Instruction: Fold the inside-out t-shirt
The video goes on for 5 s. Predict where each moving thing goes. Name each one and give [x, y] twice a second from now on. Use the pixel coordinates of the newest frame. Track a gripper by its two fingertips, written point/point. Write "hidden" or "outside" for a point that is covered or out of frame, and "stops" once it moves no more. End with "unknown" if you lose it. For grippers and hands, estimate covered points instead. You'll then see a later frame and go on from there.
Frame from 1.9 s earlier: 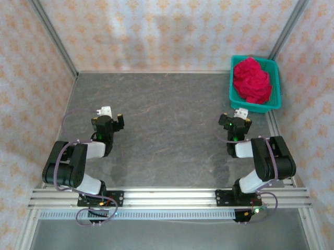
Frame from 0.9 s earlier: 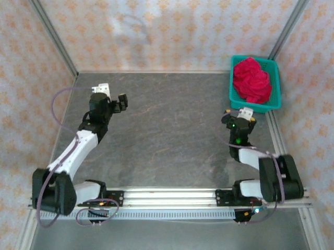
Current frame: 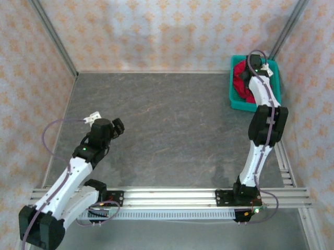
red t-shirt: [252, 81] [251, 81] [250, 84] [240, 77] [191, 85] [162, 114] [167, 122] [168, 118] [172, 115] [169, 121] [167, 124]
robot's left gripper: [99, 130]/[116, 122] [106, 129]/[123, 121] [115, 128]/[130, 121] [120, 128]/[134, 121] [122, 128]/[135, 121] [125, 130]/[136, 125] [130, 134]/[141, 131] [143, 134]/[143, 133] [113, 103]/[114, 102] [114, 106]/[114, 106] [108, 110]/[121, 106]
robot's right gripper: [247, 78]/[258, 91] [250, 89]/[252, 92] [252, 76]/[252, 76] [264, 44]/[265, 44] [201, 36]/[202, 36] [183, 98]/[190, 101] [193, 112]/[205, 114] [189, 123]/[190, 123] [221, 99]/[221, 100] [223, 93]/[223, 94] [210, 95]/[220, 99]

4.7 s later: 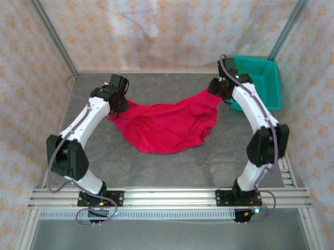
red t-shirt: [167, 124] [167, 125] [167, 125] [165, 124] [163, 123] [163, 122] [165, 129] [166, 129] [166, 129] [166, 129] [166, 109]
robot's left gripper: [116, 109]/[120, 107] [113, 113]/[124, 109] [124, 129]/[132, 126] [126, 110]/[126, 110] [115, 107]/[115, 107] [108, 102]/[108, 102] [113, 127]/[113, 127] [113, 126]/[113, 125] [114, 126]/[114, 126] [114, 126]/[114, 126] [108, 90]/[109, 90]
robot's right gripper: [212, 90]/[221, 93] [209, 98]/[219, 102] [208, 105]/[217, 109] [205, 108]/[214, 111] [210, 101]/[210, 101] [216, 92]/[216, 92] [210, 130]/[220, 133] [217, 131]/[224, 136] [214, 134]/[220, 140] [216, 138]/[218, 140] [232, 89]/[233, 89]

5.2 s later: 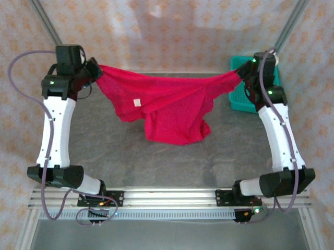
red t-shirt: [166, 102] [164, 95] [170, 114] [169, 126] [169, 138] stops
robot's left gripper: [97, 70]/[97, 70] [83, 68]/[83, 68] [79, 77]/[79, 77] [122, 109]/[122, 109] [114, 117]/[122, 111] [124, 135]/[130, 132] [125, 139]/[129, 136] [127, 136]/[128, 136] [126, 134]/[127, 134] [125, 135]/[128, 133] [127, 136]/[128, 136]
robot's right gripper: [247, 67]/[247, 67] [262, 63]/[263, 63] [276, 62]/[277, 63] [230, 95]/[230, 95] [230, 95]/[230, 95] [228, 97]/[228, 97] stops

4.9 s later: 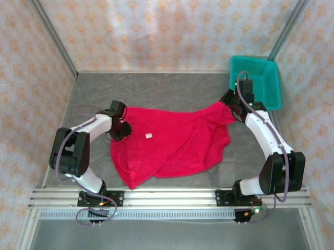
red t-shirt: [169, 141] [170, 138] [172, 134] [168, 97] [170, 102] [171, 114] [169, 115] [169, 115] [166, 112] [163, 110] [163, 109]
robot's left gripper: [126, 136]/[128, 135] [127, 134]/[127, 134] [117, 95]/[118, 95] [69, 52]/[69, 52] [41, 60]/[42, 59] [101, 74]/[101, 74] [103, 83]/[115, 73] [123, 127]/[133, 120] [119, 130]/[126, 123] [104, 130]/[111, 121] [97, 142]/[104, 134]
robot's right gripper: [227, 97]/[228, 98] [227, 98]/[228, 98] [231, 83]/[231, 83] [257, 51]/[257, 51] [304, 47]/[305, 47] [230, 53]/[230, 53] [206, 56]/[214, 62] [195, 101]/[205, 106] [200, 125]/[210, 130] [201, 113]/[211, 118] [209, 139]/[219, 143]

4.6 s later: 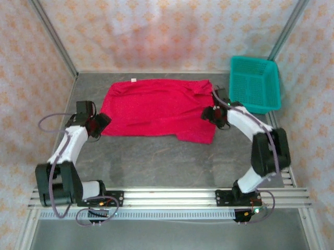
red t-shirt: [163, 109] [163, 109] [163, 109] [161, 107] [160, 107] [160, 107] [160, 107] [162, 111] [165, 116] [166, 118] [165, 123]
robot's left gripper: [100, 130]/[107, 121] [97, 142]/[104, 134] [99, 140]/[99, 140] [104, 132]/[105, 132] [100, 134]/[104, 129] [99, 135]/[103, 128] [99, 135]/[103, 129] [98, 133]/[102, 127] [96, 134]/[100, 128] [115, 113]/[121, 108] [120, 125]/[124, 121]
robot's right gripper: [205, 117]/[215, 122] [208, 139]/[217, 144] [208, 139]/[208, 139] [202, 101]/[203, 102] [205, 107]/[212, 112] [207, 107]/[213, 111] [211, 110]/[211, 110] [221, 135]/[222, 135] [219, 152]/[224, 158] [209, 124]/[214, 131] [199, 116]/[204, 120]

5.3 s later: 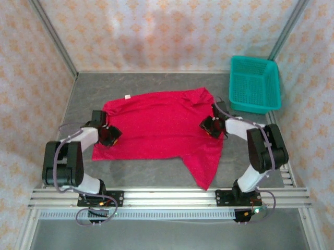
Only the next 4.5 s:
robot's left gripper: [116, 140]/[120, 135] [105, 116]/[110, 111] [110, 117]/[115, 113] [115, 117]/[115, 117] [111, 90]/[111, 90] [101, 112]/[113, 105] [119, 129]/[127, 121] [106, 145]/[112, 135] [109, 117]/[118, 109] [111, 127]/[120, 119]
robot's right gripper: [202, 127]/[207, 131] [206, 119]/[212, 123] [203, 121]/[208, 125] [200, 121]/[206, 125] [199, 132]/[204, 135] [198, 130]/[204, 133] [194, 119]/[199, 122] [194, 120]/[200, 124] [197, 96]/[205, 100] [200, 102]/[202, 104]

